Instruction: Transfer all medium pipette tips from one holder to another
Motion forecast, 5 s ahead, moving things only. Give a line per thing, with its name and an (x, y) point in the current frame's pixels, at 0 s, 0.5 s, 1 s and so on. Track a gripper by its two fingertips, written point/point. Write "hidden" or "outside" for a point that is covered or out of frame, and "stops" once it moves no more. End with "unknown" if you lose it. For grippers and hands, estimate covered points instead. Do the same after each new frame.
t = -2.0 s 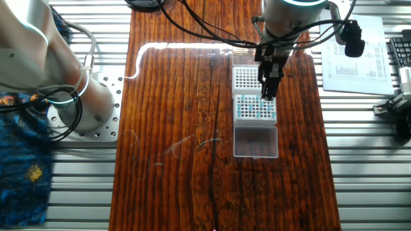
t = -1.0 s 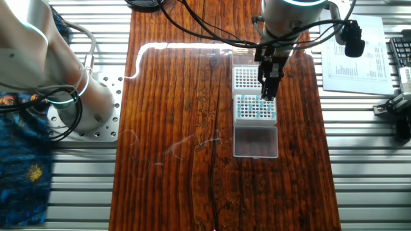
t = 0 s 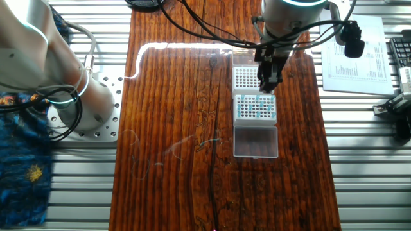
gripper: (262, 71)/(263, 90) (262, 79)/(262, 83) (262, 81)/(262, 81) stops

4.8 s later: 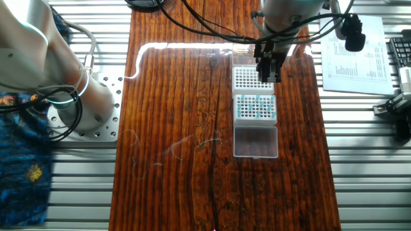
gripper: (261, 79)/(261, 79) (261, 78)/(261, 78) (261, 77)/(261, 77) (261, 76)/(261, 76) (266, 73)/(266, 73) (267, 79)/(267, 79) (267, 87)/(267, 87) stops

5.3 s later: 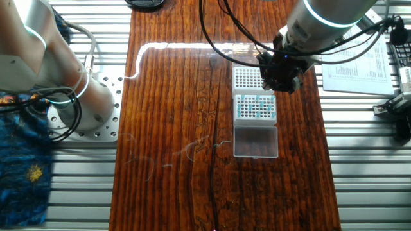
gripper: (266, 88)/(266, 88) (266, 88)/(266, 88) (266, 89)/(266, 89) (267, 89)/(267, 89) (266, 88)/(266, 88) (274, 88)/(275, 89) (278, 88)/(283, 97) (277, 92)/(281, 98) (275, 94)/(278, 99) stops

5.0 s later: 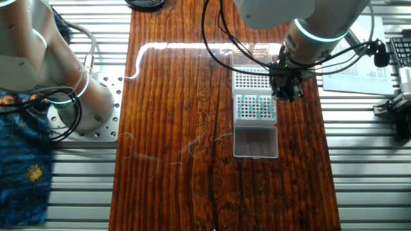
blue pipette tip: (272, 99) (273, 97) (276, 92) (279, 82) (278, 68) (276, 63) stops
gripper: (275, 96)/(276, 98) (276, 93)/(277, 95) (278, 88)/(279, 90) (280, 76)/(281, 78) (278, 62)/(279, 63) (277, 58)/(278, 59) stops

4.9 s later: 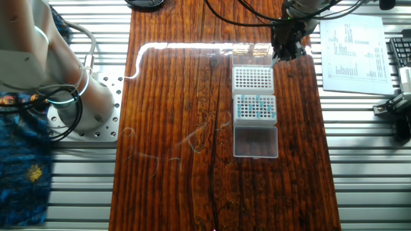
blue pipette tip: (274, 64) (273, 65) (269, 71) (269, 71) hidden hidden hidden hidden hidden hidden hidden
gripper: (275, 59)/(276, 61) (276, 60)/(277, 62) (274, 57)/(280, 68) (276, 75)/(280, 80) (262, 85)/(266, 90) (260, 89)/(264, 94) (259, 92)/(264, 97) (258, 93)/(262, 98) (254, 95)/(259, 100) stops

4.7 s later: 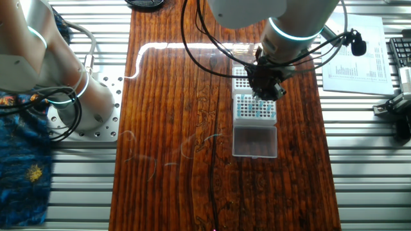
blue pipette tip: (256, 98) (257, 97) (258, 91) (260, 82) (262, 74) (261, 71) stops
gripper: (256, 97)/(258, 98) (257, 95)/(258, 96) (257, 89)/(259, 90) (263, 79)/(264, 80) (261, 66)/(262, 68) (260, 62)/(261, 63) (260, 61)/(261, 62) (259, 61)/(260, 63) stops

